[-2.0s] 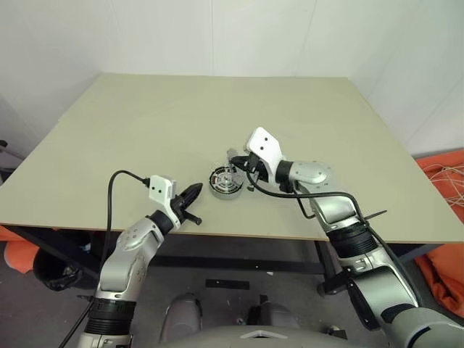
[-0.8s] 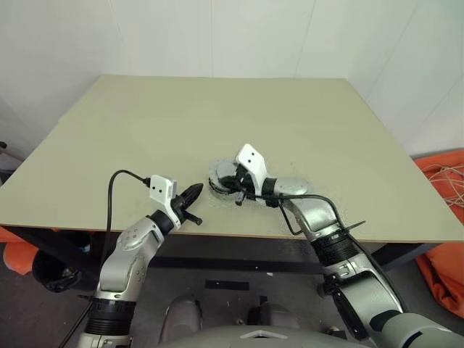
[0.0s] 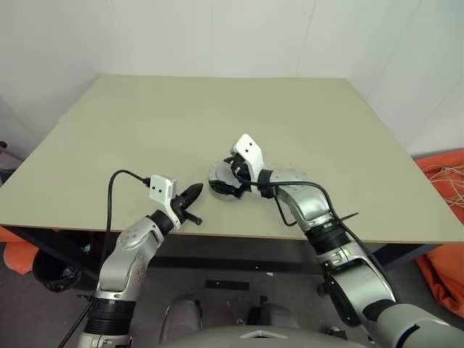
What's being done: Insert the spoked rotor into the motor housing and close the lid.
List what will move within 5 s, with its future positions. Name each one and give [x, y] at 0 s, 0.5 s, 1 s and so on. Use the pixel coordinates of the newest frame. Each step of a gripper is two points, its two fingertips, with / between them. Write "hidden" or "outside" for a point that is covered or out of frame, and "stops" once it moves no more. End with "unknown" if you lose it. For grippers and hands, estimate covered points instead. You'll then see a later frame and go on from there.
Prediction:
left gripper: [203, 183]/[201, 186] [203, 183]/[202, 186] [203, 183]/[202, 186] [203, 183]/[202, 186] [203, 183]/[201, 186] [202, 183]/[201, 186] [202, 183]/[201, 186] [206, 180]/[204, 183] [215, 179]/[214, 182] [218, 173]/[215, 177] [219, 173]/[216, 177]
right gripper: [209, 182]/[223, 160] [213, 182]/[228, 162] [215, 181]/[227, 164] [217, 184]/[228, 165] [217, 186]/[228, 167] stops

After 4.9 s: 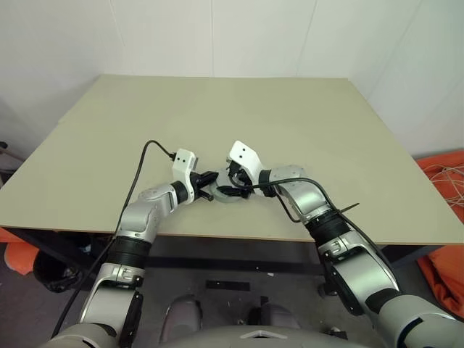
right gripper: [216, 188]/[225, 168] [215, 191]/[227, 169] [221, 180]/[236, 158] [249, 171]/[268, 157] [240, 167]/[248, 169] [239, 175]/[257, 184] [234, 178]/[251, 191] [231, 176]/[246, 192] [230, 171]/[241, 187] [228, 173]/[238, 187] [228, 175]/[238, 187]

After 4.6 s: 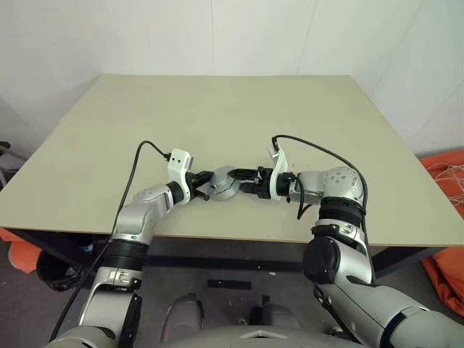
round gray lid: [223, 180] [223, 180] [224, 180] [226, 178] [220, 167] [214, 156] [209, 149] [206, 147] [202, 149] [202, 150] [202, 154]
round metal motor housing: [224, 184] [224, 184] [224, 184] [226, 181] [220, 171] [214, 161] [210, 153] [206, 152] [202, 154] [203, 155] [203, 158]
left gripper: [214, 173]/[211, 177] [217, 173]/[214, 178] [220, 174]/[217, 179] [220, 173]/[218, 177] [208, 171]/[208, 178] [196, 170]/[198, 179] [190, 162]/[196, 177] [196, 150]/[205, 169] [194, 138]/[201, 162] [191, 144]/[195, 162] [190, 148]/[194, 165]
right gripper: [227, 173]/[238, 187] [228, 175]/[238, 187] [229, 177]/[238, 187] [233, 176]/[241, 183] [230, 165]/[237, 173] [226, 154]/[232, 162] [222, 146]/[228, 155] [218, 145]/[224, 154] [215, 146]/[221, 156] [215, 146]/[222, 157] [216, 141]/[224, 158]

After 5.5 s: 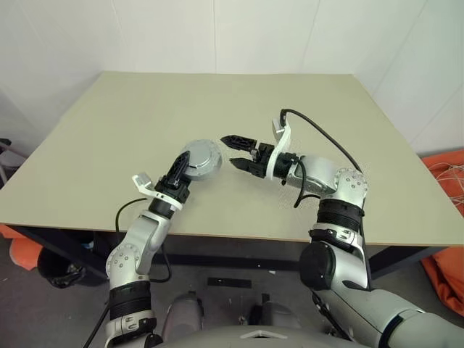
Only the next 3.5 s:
round gray lid: [202, 157] [163, 159] [136, 170] [134, 172] [133, 174] stops
round metal motor housing: [202, 162] [164, 162] [138, 173] [136, 175] [134, 178] [133, 180] stops
left gripper: [190, 151]/[194, 167] [153, 152]/[158, 168] [126, 164]/[132, 178] [129, 166]/[134, 180] [132, 167]/[136, 183] [140, 160]/[144, 178] [155, 163]/[155, 172] [160, 170]/[160, 175]
right gripper: [220, 139]/[229, 159] [236, 145]/[246, 165] [233, 154]/[245, 172] [232, 154]/[244, 172] [231, 154]/[243, 171] [232, 155]/[247, 168] [265, 160]/[281, 161] [290, 165]/[299, 163]

